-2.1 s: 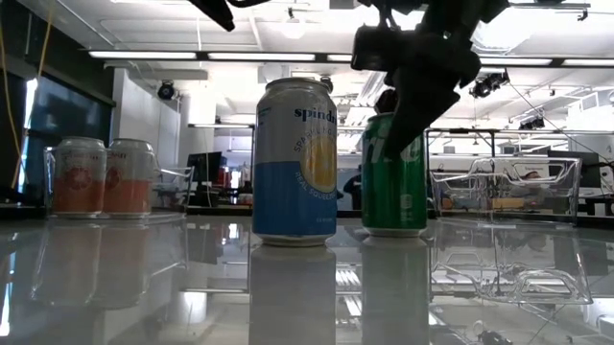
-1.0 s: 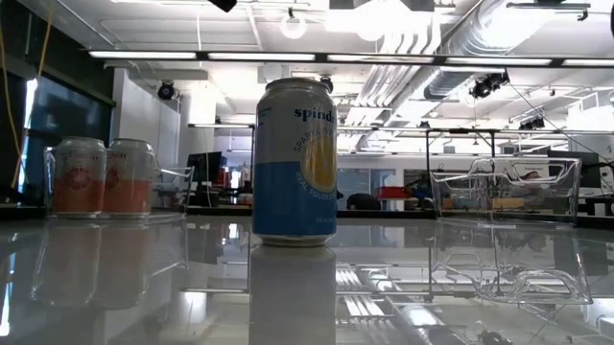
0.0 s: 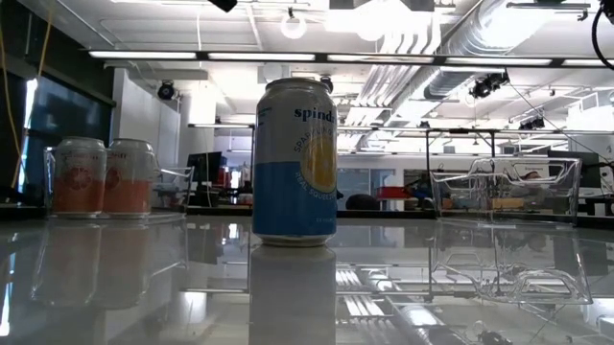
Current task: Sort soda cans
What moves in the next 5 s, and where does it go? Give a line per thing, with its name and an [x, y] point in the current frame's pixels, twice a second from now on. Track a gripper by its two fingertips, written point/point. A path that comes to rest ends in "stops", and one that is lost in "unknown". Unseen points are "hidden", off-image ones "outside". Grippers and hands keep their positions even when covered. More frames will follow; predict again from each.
blue and white Spindrift can: [295, 163] [295, 163] [295, 163] [295, 163] [295, 163] [295, 163] [296, 163] [436, 83] [495, 95] [554, 106] [529, 115]
robot's left gripper: [232, 10]/[236, 9] [232, 10]/[236, 8] [232, 10]/[236, 8] [231, 9]/[235, 7] [227, 3]/outside [227, 3]/outside [221, 8]/[224, 5] [221, 9]/[225, 7] [217, 48]/[221, 57] [266, 31]/[272, 24] [298, 16]/[310, 4]
robot's right gripper: outside outside outside/[573, 44] outside/[358, 23] [276, 60]/[278, 97] [267, 120]/[274, 144] [269, 125]/[276, 145] [413, 70]/[415, 75] [507, 49]/[524, 54] [527, 96]/[548, 96] [502, 105]/[528, 101]

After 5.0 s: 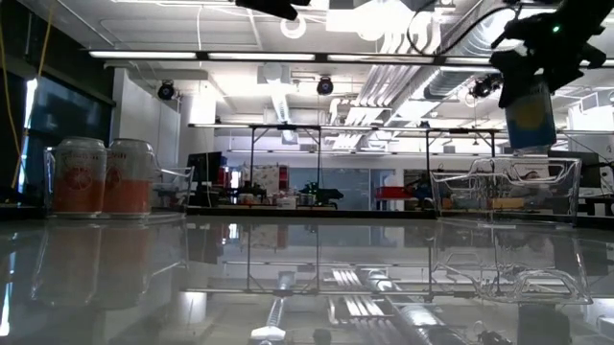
blue and white Spindrift can: [529, 115] [524, 140] [501, 146] [497, 169] [501, 180] stops
robot's left gripper: [298, 16]/[310, 4] [298, 17]/[309, 6] [297, 17]/[309, 7] [297, 17]/[310, 7] [300, 18]/[315, 9] [300, 18]/[316, 8] outside outside outside outside outside
robot's right gripper: [502, 105]/[528, 101] [494, 134]/[520, 130] [477, 142]/[503, 138] [474, 160]/[501, 161] [472, 168]/[498, 169] [458, 146]/[490, 147] [394, 52]/[411, 74] [364, 70]/[381, 93] [361, 59]/[377, 83] [361, 59]/[376, 83] [379, 19]/[389, 51]

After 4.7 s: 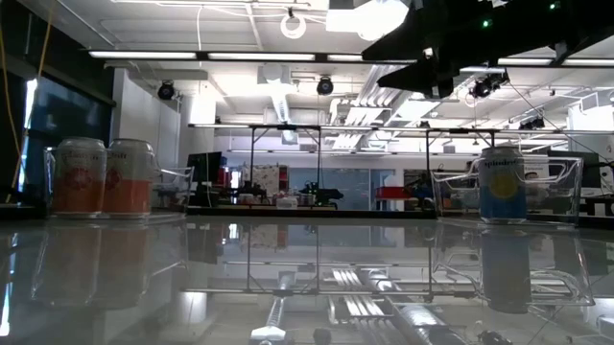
blue and white Spindrift can: hidden [4, 134] [288, 152] [347, 174] [361, 176] [359, 176] [358, 177] [357, 177] [357, 177] [404, 150] [482, 106]
robot's left gripper: outside outside [302, 138]/[290, 131] [339, 151]/[328, 146] [330, 114]/[321, 100] [194, 83]/[187, 73] [146, 106]/[141, 96] [144, 113]/[139, 104] [149, 111]/[144, 102] [149, 110]/[145, 101] [158, 102]/[153, 94]
robot's right gripper: [362, 55]/[377, 81] outside/[412, 19] outside/[463, 20] [491, 75]/[498, 94] [465, 105]/[457, 113] [343, 94]/[342, 105] [351, 130]/[344, 139] [351, 109]/[345, 126] [353, 142]/[346, 151] [377, 136]/[372, 139] [468, 67]/[479, 69]

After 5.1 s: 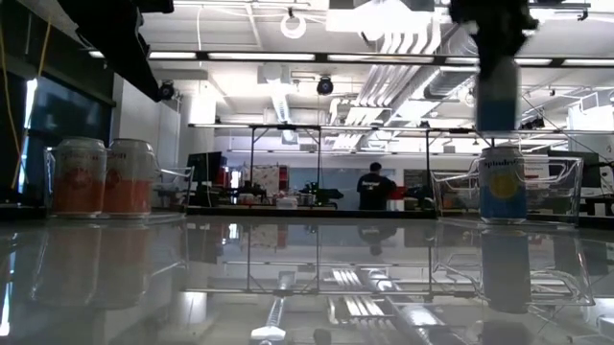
blue and white Spindrift can: [498, 97] [544, 149] [554, 176] [557, 176] [557, 176] [556, 179] [554, 182] stops
robot's left gripper: [161, 101]/[156, 92] [161, 100]/[154, 91] [161, 100]/[154, 91] [160, 100]/[154, 91] [160, 100]/[153, 91] [161, 100]/[153, 91] [178, 92]/[171, 81] [197, 55]/[195, 28] [193, 42]/[190, 16] [187, 54]/[184, 29] [186, 56]/[181, 30]
robot's right gripper: [482, 78]/[496, 77] [528, 132]/[538, 127] [545, 156]/[554, 150] [550, 154]/[562, 151] [549, 151]/[563, 153] [548, 144]/[562, 146] [513, 65]/[521, 78] outside/[478, 22] [468, 47]/[466, 49] [477, 46]/[477, 46] [489, 64]/[489, 64]

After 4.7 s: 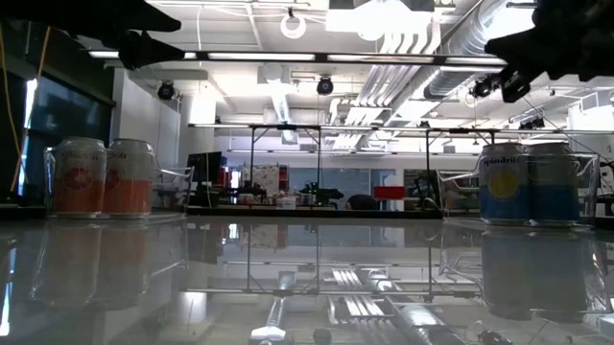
robot's left gripper: [186, 55]/[183, 31] [186, 55]/[181, 29] [182, 67]/[174, 38] [170, 81]/[156, 48] [167, 73]/[146, 37] [165, 103]/[144, 74] [169, 108]/[159, 88] [152, 89]/[138, 76] [152, 79]/[152, 79] [144, 78]/[144, 78] [146, 85]/[146, 85]
robot's right gripper: [486, 48]/[486, 48] [488, 64]/[488, 64] [510, 66]/[510, 66] [507, 69]/[507, 69] [503, 73]/[503, 73] [503, 73]/[503, 73] [502, 73]/[502, 73] [501, 75]/[501, 75] [496, 87]/[496, 87] [516, 62]/[516, 62] [513, 64]/[513, 64]

